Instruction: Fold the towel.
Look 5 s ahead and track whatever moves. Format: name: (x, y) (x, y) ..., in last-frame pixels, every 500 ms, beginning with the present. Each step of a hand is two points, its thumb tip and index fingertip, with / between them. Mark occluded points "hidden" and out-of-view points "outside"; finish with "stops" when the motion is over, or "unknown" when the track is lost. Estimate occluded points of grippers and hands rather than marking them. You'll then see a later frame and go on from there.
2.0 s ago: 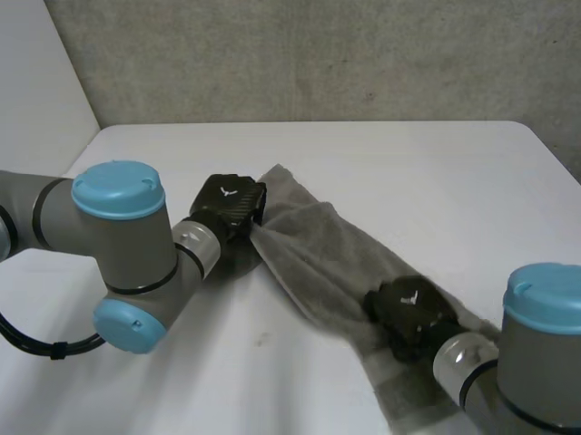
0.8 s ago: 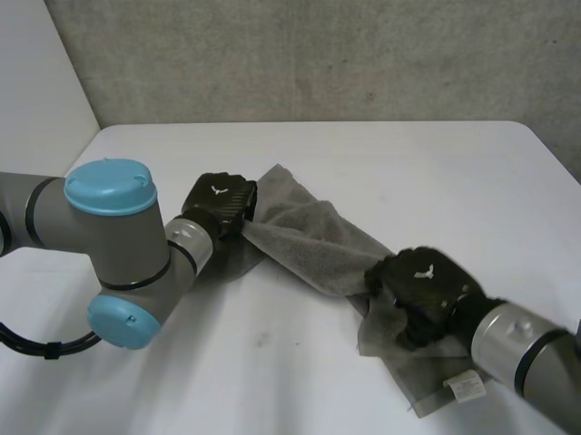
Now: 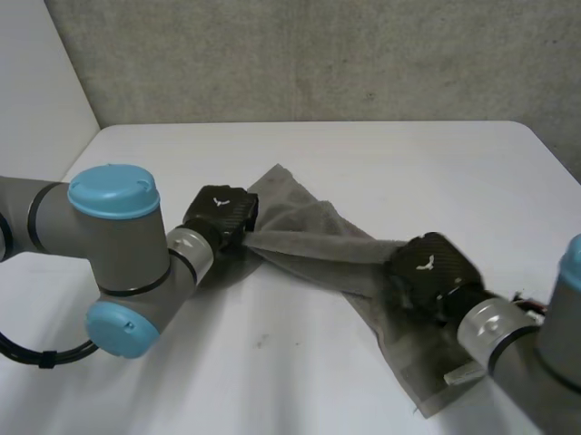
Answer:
gray towel: (343, 276) (363, 222) (289, 146) (301, 230) (304, 225) (301, 223) (298, 221) (325, 234) (331, 237) stops
left robot hand: (239, 241)/(251, 231) (234, 140)/(245, 128) (179, 104)/(190, 89) (214, 264)/(229, 242) (214, 246)/(235, 209) (223, 264)/(243, 229) (232, 281)/(252, 250) (233, 255)/(263, 183) (218, 237)/(250, 177) (221, 242)/(251, 200) (223, 240)/(253, 206)
right robot hand: (407, 306)/(389, 278) (474, 159)/(454, 130) (451, 142)/(427, 118) (423, 295)/(399, 266) (418, 307)/(393, 256) (426, 277)/(406, 239) (434, 247)/(420, 222) (475, 243)/(459, 219) (487, 248)/(470, 224) (485, 255)/(467, 230) (483, 260)/(465, 235)

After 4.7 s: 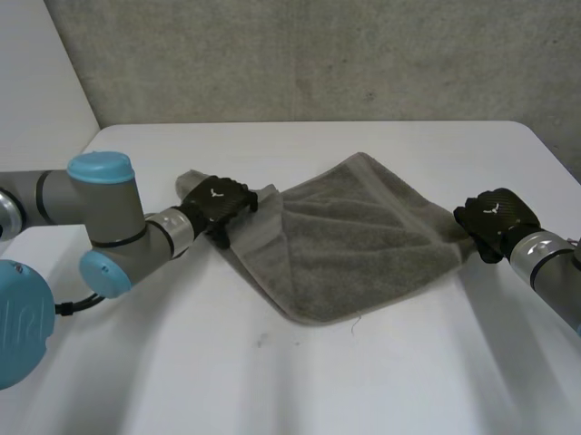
gray towel: (330, 238) (329, 238) (329, 238) (329, 238) (329, 238) (331, 238) (326, 220) (316, 192) (306, 163) (299, 234) (295, 241)
left robot hand: (224, 247)/(254, 209) (223, 236)/(252, 204) (221, 226)/(250, 198) (221, 223)/(248, 198) (226, 248)/(251, 223) (227, 225)/(250, 205) (216, 208)/(235, 189) (195, 194)/(212, 176) (175, 180)/(189, 162) (175, 261)/(195, 235) (183, 269)/(203, 245)
right robot hand: (484, 258)/(466, 233) (482, 261)/(464, 236) (480, 264)/(462, 239) (478, 267)/(460, 242) (478, 269)/(460, 244) (478, 272)/(460, 248) (471, 250)/(453, 226) (458, 209)/(442, 186) (446, 169)/(431, 147) (448, 248)/(429, 224) (451, 273)/(430, 249)

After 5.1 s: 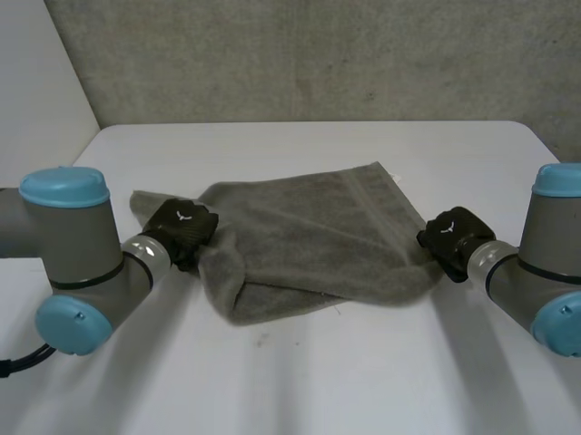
gray towel: (295, 241) (297, 188) (298, 136) (302, 111) (312, 197) (323, 276) (326, 271) (326, 259) (325, 252) (325, 252) (340, 255)
left robot hand: (186, 268)/(205, 245) (162, 184)/(181, 161) (137, 101)/(158, 78) (123, 67)/(143, 44) (148, 232)/(165, 211) (119, 327)/(144, 304) (149, 255)/(172, 233) (161, 217)/(190, 176) (164, 208)/(198, 142) (168, 235)/(191, 149) (175, 245)/(193, 158)
right robot hand: (450, 276)/(429, 252) outside outside outside (466, 255)/(443, 230) (531, 338)/(503, 314) (508, 277)/(484, 254) (497, 222)/(472, 179) (498, 210)/(469, 145) (508, 296)/(475, 237) (517, 271)/(500, 242)

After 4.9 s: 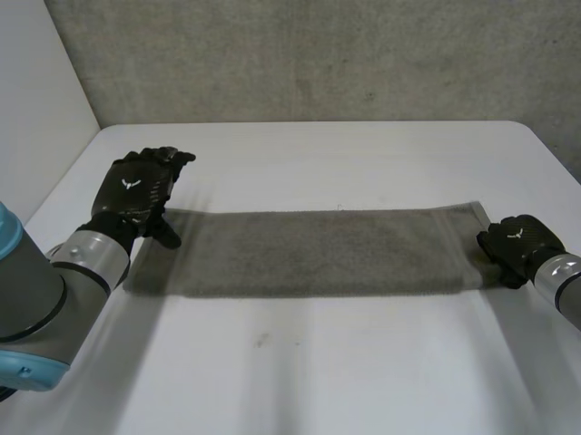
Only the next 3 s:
gray towel: (325, 252) (399, 266) (395, 268) (371, 266) (348, 265) (325, 270) (301, 277)
left robot hand: (176, 245)/(194, 158) (171, 245)/(189, 158) (183, 247)/(204, 157) (200, 249)/(224, 156) (217, 251)/(244, 155) (233, 241)/(254, 147) (249, 228)/(261, 138)
right robot hand: (504, 282)/(486, 253) (567, 228)/(559, 198) (544, 232)/(534, 202) (499, 251)/(485, 220) (455, 269)/(436, 238) (397, 265)/(369, 209) (335, 255)/(299, 169)

